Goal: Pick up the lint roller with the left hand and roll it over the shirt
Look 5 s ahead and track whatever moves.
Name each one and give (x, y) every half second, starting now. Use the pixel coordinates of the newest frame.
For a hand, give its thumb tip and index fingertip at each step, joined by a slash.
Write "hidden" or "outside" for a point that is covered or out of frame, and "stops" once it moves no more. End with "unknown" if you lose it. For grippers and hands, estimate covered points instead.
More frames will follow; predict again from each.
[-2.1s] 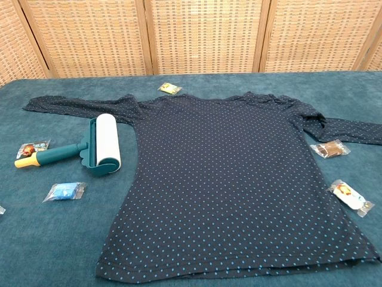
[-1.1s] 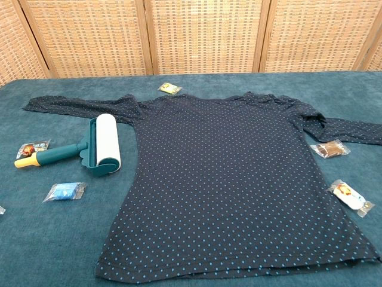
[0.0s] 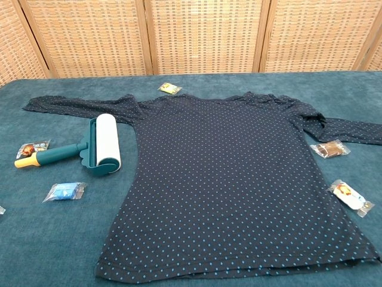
teal lint roller: (86, 149) (86, 149) (86, 149) (86, 149) (86, 149) (86, 149) (87, 145) (86, 126) (101, 121) (126, 128) (142, 138)
left five-fingered robot hand: outside (4, 130)/(13, 117) (29, 140)/(36, 127) (49, 152)/(53, 138) (53, 157)/(57, 143) (59, 161)/(64, 146) (63, 157)/(66, 142) (62, 133)/(66, 118) (75, 124)/(83, 110) (101, 126)/(109, 114) (117, 134)/(124, 122)

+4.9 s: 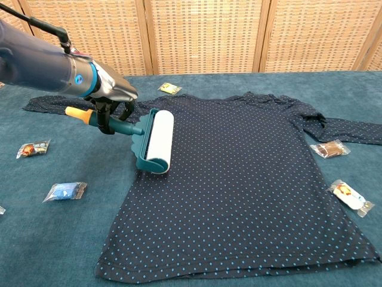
teal lint roller: (138, 136) (158, 143) (189, 144) (181, 146) (145, 144) (168, 150) (185, 154) (145, 147) (119, 127) (96, 129) (92, 136)
left five-fingered robot hand: (113, 132)/(120, 121) (134, 142)/(140, 129) (164, 143)/(170, 130) (156, 144)/(164, 131) (119, 141)/(129, 128) (143, 148)/(150, 135) (158, 155)/(167, 141) (122, 144)/(130, 131) (94, 132)/(100, 117) (67, 128)/(80, 108) (58, 127)/(83, 93)

